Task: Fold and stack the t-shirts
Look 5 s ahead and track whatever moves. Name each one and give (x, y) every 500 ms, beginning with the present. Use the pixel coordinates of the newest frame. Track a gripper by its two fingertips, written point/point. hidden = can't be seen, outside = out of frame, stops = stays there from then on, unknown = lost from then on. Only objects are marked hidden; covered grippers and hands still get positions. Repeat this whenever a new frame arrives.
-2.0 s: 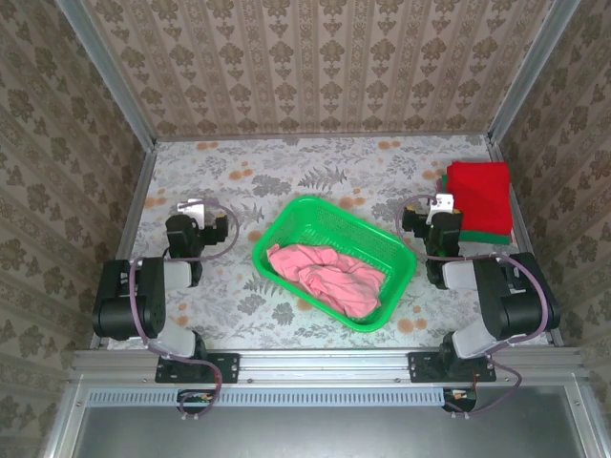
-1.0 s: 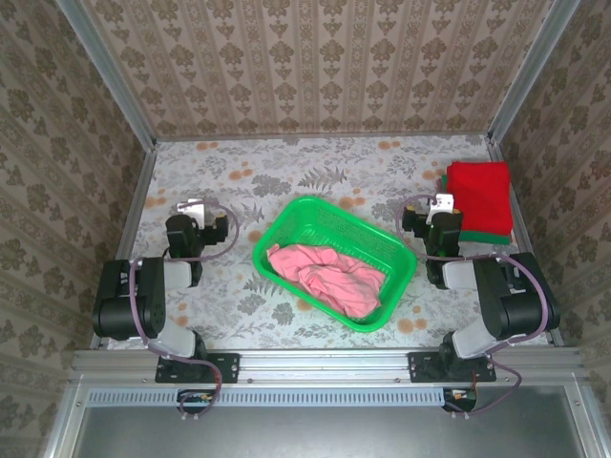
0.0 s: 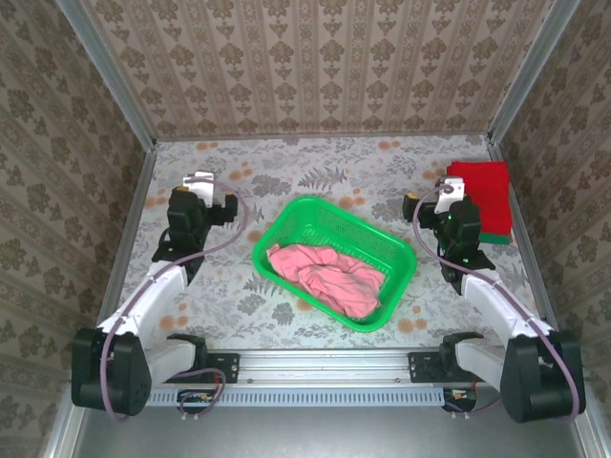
green plastic basket: (334, 263) (334, 263) (334, 263) (335, 267) (295, 220) (236, 189) (183, 184) (168, 171) (164, 167) stops
pink t-shirt: (330, 278) (330, 278) (330, 278) (330, 281) (295, 232) (244, 198) (197, 191) (182, 177) stops
robot's left gripper: (191, 188)/(228, 191) (246, 217)/(275, 233) (274, 221)/(283, 226) (281, 228)/(284, 229) (244, 227)/(247, 226) (195, 235)/(197, 232) (157, 238)/(157, 235) (150, 220)/(151, 216) (157, 228)/(158, 210) (146, 214)/(162, 183) (160, 191)/(183, 169)
robot's right gripper: (412, 194)/(448, 193) (401, 194)/(432, 200) (394, 202)/(424, 208) (390, 207)/(420, 211) (361, 199)/(387, 197) (310, 200)/(332, 187) (293, 206)/(313, 188) stops

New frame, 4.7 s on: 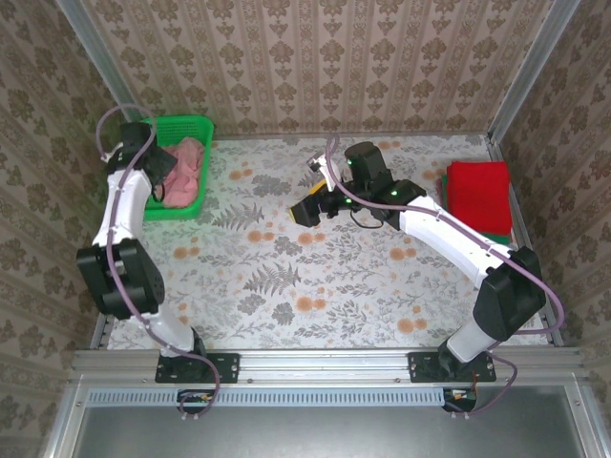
pink t-shirt: (178, 173) (179, 173) (181, 161) (185, 129) (215, 129) (281, 177) (321, 206) (321, 206) (321, 207) (320, 203) (317, 183)
robot's left gripper: (142, 194)/(163, 166) (172, 194)/(191, 175) (182, 169)/(182, 169) (151, 81)/(152, 81) (220, 42)/(220, 42) (266, 172)/(298, 164) (255, 210)/(277, 193) (284, 205)/(288, 201) (280, 210)/(280, 210) (272, 208)/(272, 208) (245, 157)/(245, 157)
robot's right gripper: (290, 211)/(309, 193) (291, 209)/(310, 191) (291, 211)/(310, 193) (289, 208)/(307, 192) (292, 213)/(310, 199) (323, 209)/(349, 197) (324, 207)/(354, 202) (327, 199)/(356, 197) (311, 184)/(330, 185) (316, 189)/(316, 189) (350, 115)/(350, 115)

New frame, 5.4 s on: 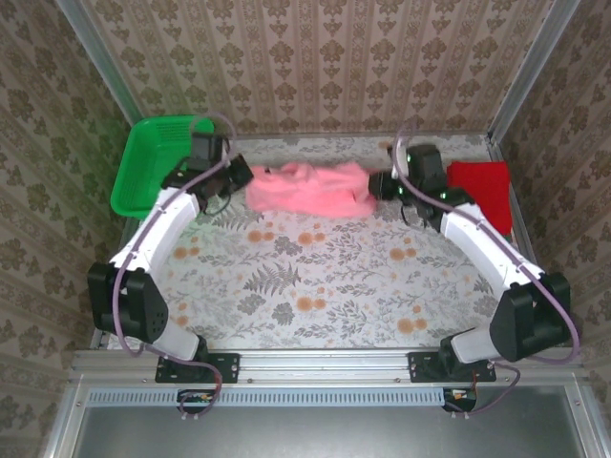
pink t-shirt: (310, 191) (331, 221) (330, 221) (327, 220) (325, 218) (325, 218) (319, 219) (313, 223) (318, 227) (319, 227) (312, 230)
robot's left gripper: (249, 175)/(249, 175) (267, 245)/(267, 244) (253, 233)/(254, 233) (249, 229)/(249, 229) (248, 216)/(248, 216) (249, 216)/(249, 216) (253, 190)/(253, 190) (230, 199)/(251, 178) (280, 217)/(307, 208) (294, 229)/(294, 229) (269, 249)/(269, 249)
robot's right gripper: (370, 179)/(374, 179) (353, 207)/(377, 206) (348, 222)/(362, 221) (346, 219)/(346, 219) (342, 210)/(356, 209) (346, 214)/(346, 214) (315, 217)/(315, 217) (293, 262)/(304, 250) (346, 216)/(366, 219) (379, 210)/(396, 219) (378, 213)/(394, 222)

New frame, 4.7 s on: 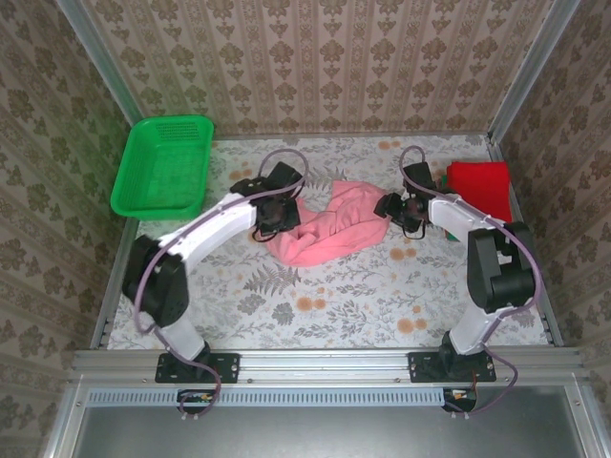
pink t-shirt: (320, 227) (306, 232) (306, 235) (306, 231) (307, 224) (307, 224) (307, 224) (306, 224) (305, 227) (303, 230) (302, 233)
robot's left gripper: (286, 225)/(286, 225) (246, 281)/(260, 275) (228, 283)/(251, 267) (260, 253)/(267, 251) (261, 220)/(263, 220) (248, 242)/(264, 236) (257, 245)/(257, 244) (234, 274)/(239, 271) (257, 260)/(274, 253) (263, 260)/(264, 259) (228, 311)/(248, 296)

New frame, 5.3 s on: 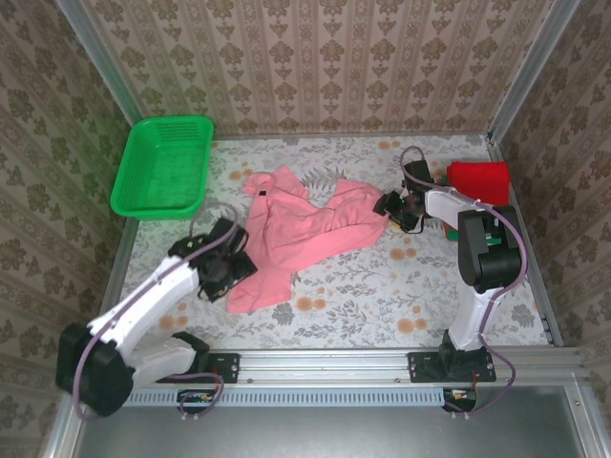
pink t-shirt: (302, 233) (302, 233) (302, 233) (302, 233) (302, 233) (299, 235) (297, 235) (305, 229) (314, 223) (319, 219) (320, 219)
robot's left gripper: (222, 290)/(247, 273) (236, 265)/(253, 265) (246, 269)/(258, 271) (243, 275)/(252, 277) (243, 273)/(243, 273) (223, 276)/(223, 275) (219, 272)/(219, 272) (212, 258)/(212, 257) (207, 239)/(207, 239) (210, 230)/(210, 229) (212, 220)/(212, 220)
robot's right gripper: (377, 213)/(392, 222) (378, 213)/(392, 223) (378, 212)/(393, 222) (379, 212)/(394, 222) (385, 211)/(398, 221) (389, 200)/(402, 209) (386, 213)/(387, 214) (392, 193)/(392, 193) (416, 185)/(416, 185) (383, 180)/(392, 184) (391, 191)/(399, 198)

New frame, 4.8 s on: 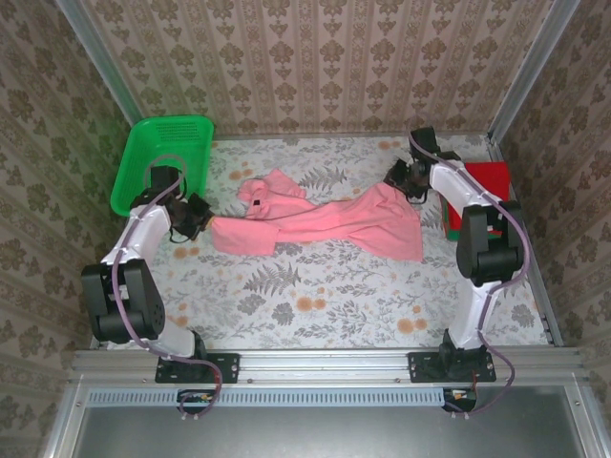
robot's left gripper: (211, 219)/(211, 219) (212, 224)/(213, 224) (213, 226)/(213, 226) (213, 227)/(213, 227) (212, 227)/(212, 227) (212, 227)/(212, 226) (213, 232)/(213, 232) (214, 236)/(214, 236) (213, 231)/(213, 231) (204, 208)/(204, 208) (214, 226)/(214, 226)
robot's right gripper: (390, 182)/(398, 188) (380, 193)/(387, 201) (375, 190)/(381, 201) (380, 183)/(384, 193) (383, 184)/(386, 193) (387, 189)/(391, 198) (393, 189)/(397, 199) (401, 191)/(403, 196) (404, 187)/(404, 187) (414, 198)/(414, 198) (424, 256)/(424, 256)

